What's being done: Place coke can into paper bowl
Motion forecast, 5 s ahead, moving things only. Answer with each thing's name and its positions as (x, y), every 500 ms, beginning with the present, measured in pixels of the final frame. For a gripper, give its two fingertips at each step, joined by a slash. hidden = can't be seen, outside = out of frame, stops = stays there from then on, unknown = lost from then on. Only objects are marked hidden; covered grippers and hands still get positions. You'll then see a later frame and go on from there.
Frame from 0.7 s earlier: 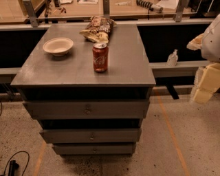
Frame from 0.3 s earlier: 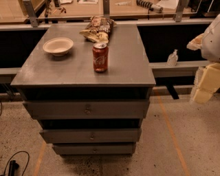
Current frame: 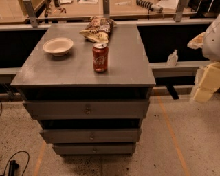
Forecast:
red coke can: (100, 57) (100, 57) (100, 57) (100, 57) (100, 57) (100, 57) (100, 57) (100, 57) (100, 57) (94, 52) (81, 39)
robot gripper: (194, 101)/(188, 45) (166, 88)/(174, 42) (147, 78)/(162, 39) (132, 71)/(150, 35) (117, 63)/(138, 32) (107, 63)/(130, 35) (98, 63)/(121, 39) (91, 62)/(112, 42) (89, 57)/(100, 45) (82, 50)/(91, 40) (71, 38)/(79, 27)

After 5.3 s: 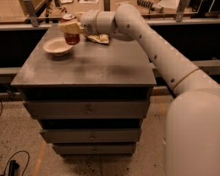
red coke can: (70, 29) (59, 18) (59, 21) (59, 26) (59, 29) (58, 32) (58, 35) (57, 38) (57, 40) stops
robot gripper: (59, 27)/(68, 17) (47, 16)/(57, 7) (46, 18)/(56, 9) (46, 23)/(56, 15) (46, 26)/(56, 18) (46, 29)/(56, 21) (44, 32)/(56, 24) (40, 36)/(55, 27) (37, 42)/(66, 25) (47, 40)/(77, 21) (64, 35)/(96, 16)

